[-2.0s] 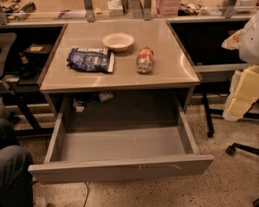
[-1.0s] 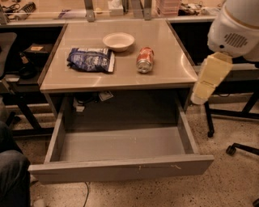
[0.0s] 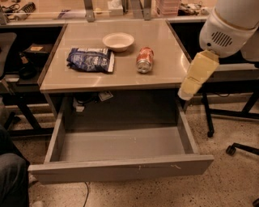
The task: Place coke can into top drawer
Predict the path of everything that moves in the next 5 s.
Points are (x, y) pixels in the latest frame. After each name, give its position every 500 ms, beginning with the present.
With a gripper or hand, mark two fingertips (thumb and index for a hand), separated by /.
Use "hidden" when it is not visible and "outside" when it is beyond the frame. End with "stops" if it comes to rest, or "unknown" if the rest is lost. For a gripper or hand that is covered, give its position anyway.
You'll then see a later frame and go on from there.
robot gripper with yellow fingers: (183, 98)/(223, 53) (160, 86)/(203, 49) (147, 78)/(193, 48) (137, 73)/(183, 48) (127, 63)/(175, 44) (121, 58)/(169, 42) (116, 57)/(165, 43) (117, 57)/(165, 44) (118, 57)/(165, 45) (114, 59)/(160, 47) (115, 60)/(159, 47)
human hand: outside outside outside outside outside outside (0, 133)/(16, 131) outside (0, 125)/(12, 123) (0, 126)/(19, 125) (1, 138)/(22, 137)

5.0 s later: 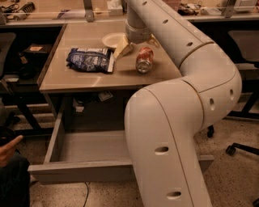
red coke can: (145, 60) (145, 60) (149, 60) (151, 60) (149, 60) (148, 61) (148, 61) (163, 57) (178, 54) (176, 58) (176, 60)
robot gripper with yellow fingers: (115, 60)/(159, 47) (123, 64)/(162, 51) (132, 68)/(168, 55) (132, 68)/(166, 56) (133, 67)/(160, 58) (134, 68)/(158, 59) (134, 68)/(157, 59) (152, 62)/(172, 54) (166, 57)/(188, 49) (163, 62)/(185, 53) (163, 63)/(185, 55)
human hand: (1, 138)/(22, 137) (0, 139)/(9, 139) outside outside outside outside outside outside outside outside outside

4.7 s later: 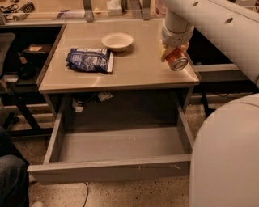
red coke can: (176, 57) (176, 61) (175, 69) (172, 79) (170, 90) (159, 104) (152, 113) (142, 124) (138, 129) (135, 134) (132, 138)
robot gripper with yellow fingers: (163, 61)/(185, 53) (163, 64)/(186, 56) (161, 72)/(184, 63) (158, 83)/(181, 73) (154, 93)/(178, 83) (143, 107)/(167, 97) (137, 116)/(160, 107) (129, 127)/(150, 118) (125, 131)/(146, 123) (122, 135)/(143, 128) (120, 138)/(140, 133)

